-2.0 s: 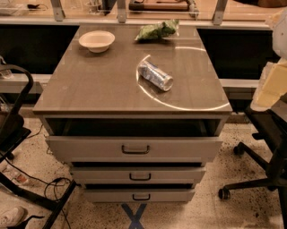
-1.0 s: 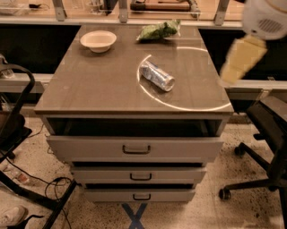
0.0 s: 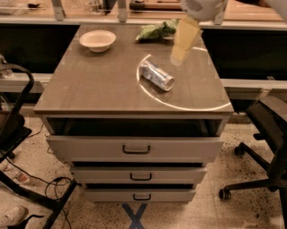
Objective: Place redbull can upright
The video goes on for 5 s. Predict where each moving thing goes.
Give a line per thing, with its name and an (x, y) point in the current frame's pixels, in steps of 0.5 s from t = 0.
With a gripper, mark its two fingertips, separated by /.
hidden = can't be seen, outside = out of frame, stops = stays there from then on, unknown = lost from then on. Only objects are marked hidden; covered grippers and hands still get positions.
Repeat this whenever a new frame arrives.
robot gripper with yellow fingers: (176, 63)/(204, 11) (169, 63)/(199, 12) (152, 62)/(196, 13) (141, 64)/(181, 25) (137, 70)/(179, 36) (136, 75)/(181, 46) (133, 80)/(179, 55) (133, 80)/(178, 59) (134, 81)/(178, 61) (137, 83)/(176, 63) (142, 83)/(168, 67)

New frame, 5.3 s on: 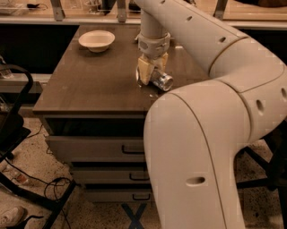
silver and blue Red Bull can: (155, 76) (154, 75) (154, 75) (154, 73) (159, 58) (164, 49) (171, 43) (172, 48) (171, 55) (170, 62) (170, 65)
robot gripper with yellow fingers: (145, 84)/(162, 69) (145, 82)/(160, 69) (145, 82)/(160, 69) (144, 80)/(160, 66) (148, 64)/(165, 51) (152, 53)/(165, 42) (159, 45)/(167, 34) (161, 50)/(167, 39) (161, 56)/(168, 45) (161, 63)/(168, 51) (161, 66)/(169, 55)

